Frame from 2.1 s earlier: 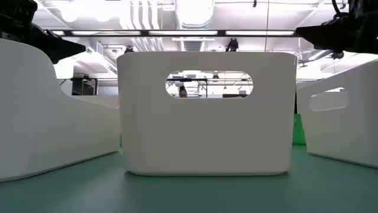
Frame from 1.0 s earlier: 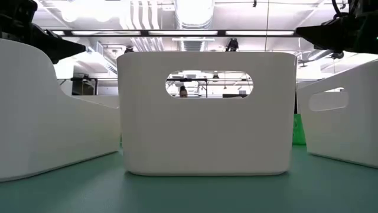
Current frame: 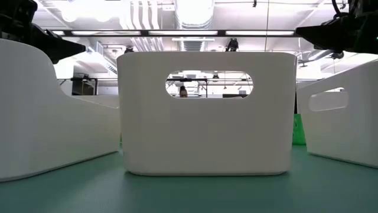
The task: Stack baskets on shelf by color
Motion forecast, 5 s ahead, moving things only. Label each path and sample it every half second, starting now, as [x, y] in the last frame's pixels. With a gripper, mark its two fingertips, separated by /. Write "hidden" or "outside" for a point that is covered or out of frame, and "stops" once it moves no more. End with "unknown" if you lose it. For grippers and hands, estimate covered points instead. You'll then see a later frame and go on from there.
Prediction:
robot's left gripper: [83, 51]/[81, 51] [83, 51]/[81, 51] [83, 51]/[81, 51] [83, 51]/[81, 51] [83, 51]/[81, 51] [83, 51]/[81, 51] [84, 20]/[82, 17] outside outside outside outside
robot's right gripper: [291, 36]/[291, 36] [291, 36]/[291, 36] [291, 36]/[291, 36] [291, 36]/[291, 36] [291, 36]/[291, 36] [291, 36]/[291, 36] [291, 36]/[291, 36] [286, 17]/[286, 17] [254, 0]/[254, 0] [226, 3]/[226, 3] [231, 41]/[231, 41]

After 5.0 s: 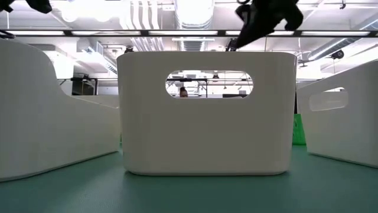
robot's right gripper: [231, 41]/[231, 41] [235, 73]/[228, 71] [241, 102]/[230, 100] [236, 110]/[225, 107] [236, 120]/[226, 118] [231, 120]/[228, 119] [219, 92]/[219, 92] [202, 75]/[202, 75] [188, 101]/[188, 101] [192, 85]/[193, 84] [210, 98]/[210, 98]

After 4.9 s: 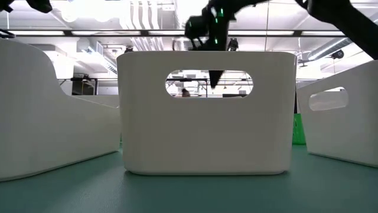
robot's left gripper: outside outside outside outside outside outside outside outside outside outside [190, 21]/outside
robot's right gripper: [210, 91]/[211, 91] [201, 107]/[201, 107] [194, 104]/[194, 104] [193, 103]/[193, 103] [215, 65]/[215, 65] [221, 34]/[221, 34] [235, 16]/[235, 16] [262, 19]/[262, 19] [275, 5]/[275, 5] [275, 8]/[275, 8] [276, 11]/[276, 11]

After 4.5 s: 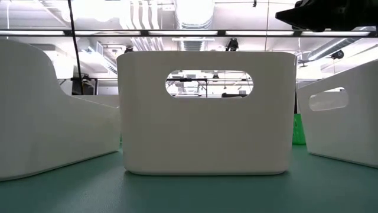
white bin with handle slots: [207, 113] [207, 113] [207, 113] [217, 105] [268, 62] [259, 18] [236, 51] [228, 79] [223, 99] [220, 103] [218, 105]
robot's left gripper: outside [190, 21]/outside [202, 71]/[213, 43] [210, 66]/[211, 64] outside outside [231, 35]/[231, 35] [226, 75]/[226, 75] [222, 88]/[222, 88] [219, 92]/[219, 92] [217, 97]/[217, 97]
robot's right gripper: [275, 8]/[275, 8] [276, 11]/[276, 11] [276, 13]/[276, 13] [276, 13]/[276, 13] [276, 13]/[276, 13] [287, 8]/[287, 8] outside outside stops

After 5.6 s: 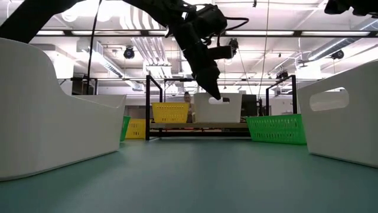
green perforated basket: hidden hidden hidden hidden hidden hidden hidden hidden hidden [113, 1] [140, 10]
robot's left gripper: [216, 95]/[217, 97] [223, 59]/[226, 59] [182, 21]/[187, 6] [51, 30]/[53, 19] outside outside outside outside outside outside outside

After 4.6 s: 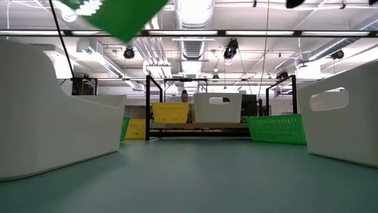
green perforated basket: [113, 1] [147, 12] [181, 23] [203, 29] [208, 27] [216, 28] [235, 44] [251, 56] [264, 92] [263, 101] [262, 111]
robot's left gripper: outside outside [182, 13]/[182, 13] [193, 17]/[193, 17] [199, 14]/[199, 14] [205, 10]/[201, 9] outside outside outside stops
robot's right gripper: outside outside outside outside outside outside [246, 14]/[246, 14] [245, 43]/[245, 43] [253, 80]/[253, 80] [251, 97]/[251, 97] [255, 105]/[253, 104]

